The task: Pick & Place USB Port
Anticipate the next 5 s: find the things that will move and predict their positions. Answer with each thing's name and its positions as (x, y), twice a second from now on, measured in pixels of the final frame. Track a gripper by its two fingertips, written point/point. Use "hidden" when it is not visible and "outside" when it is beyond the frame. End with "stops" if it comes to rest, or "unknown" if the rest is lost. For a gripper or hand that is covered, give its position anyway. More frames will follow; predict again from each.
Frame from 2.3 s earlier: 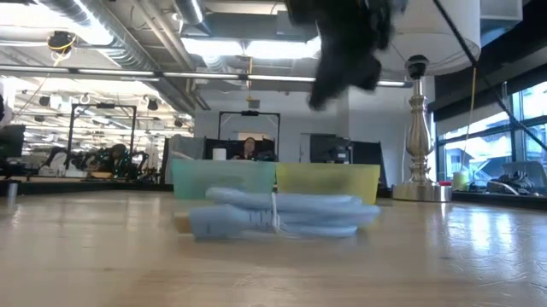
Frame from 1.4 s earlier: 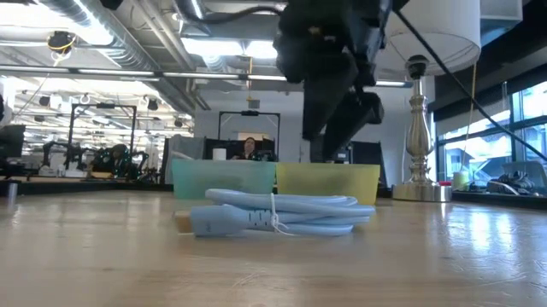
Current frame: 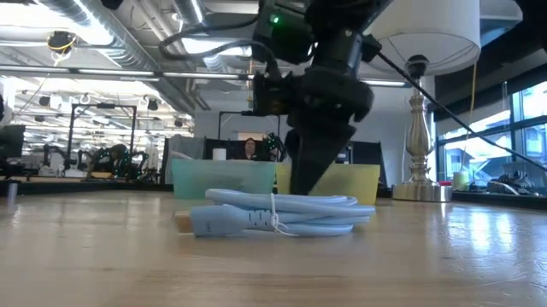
coiled light blue cable: (275, 213) (279, 209) (312, 174) hidden hidden hidden hidden hidden hidden (242, 92) (229, 121)
robot's left gripper: outside outside outside outside outside outside outside outside outside (241, 77)/(241, 77) (221, 114)/(221, 114)
robot's right gripper: (299, 196)/(292, 202) (300, 215)/(297, 215) (307, 173)/(306, 173) outside outside outside outside outside outside outside outside

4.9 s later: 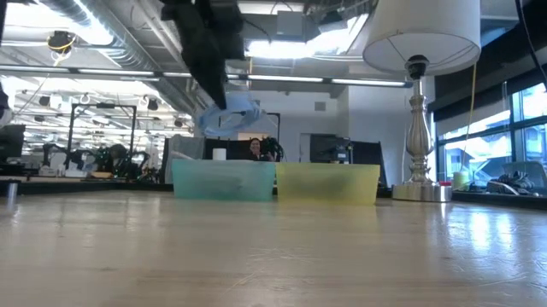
coiled light blue cable: (229, 116) (227, 152) (229, 157) stops
robot's left gripper: (223, 107)/(223, 107) (218, 149)/(218, 149) (228, 159)/(226, 159) (221, 142)/(215, 142) outside outside outside outside outside outside outside

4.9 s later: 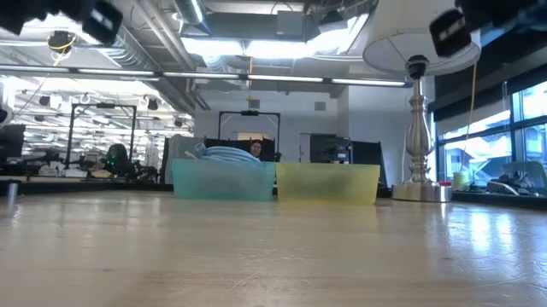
robot's left gripper: outside (121, 17)/(106, 1) (117, 39)/(100, 24) (85, 49)/(60, 34) (85, 49)/(60, 34) (91, 12)/outside (105, 23)/(85, 9) (105, 36)/(85, 28) stops
robot's right gripper: outside (462, 22)/(459, 24) (467, 55)/(464, 57) (476, 104)/(474, 105) (536, 76)/(531, 77) (487, 38)/(484, 39) (470, 42)/(467, 43) stops

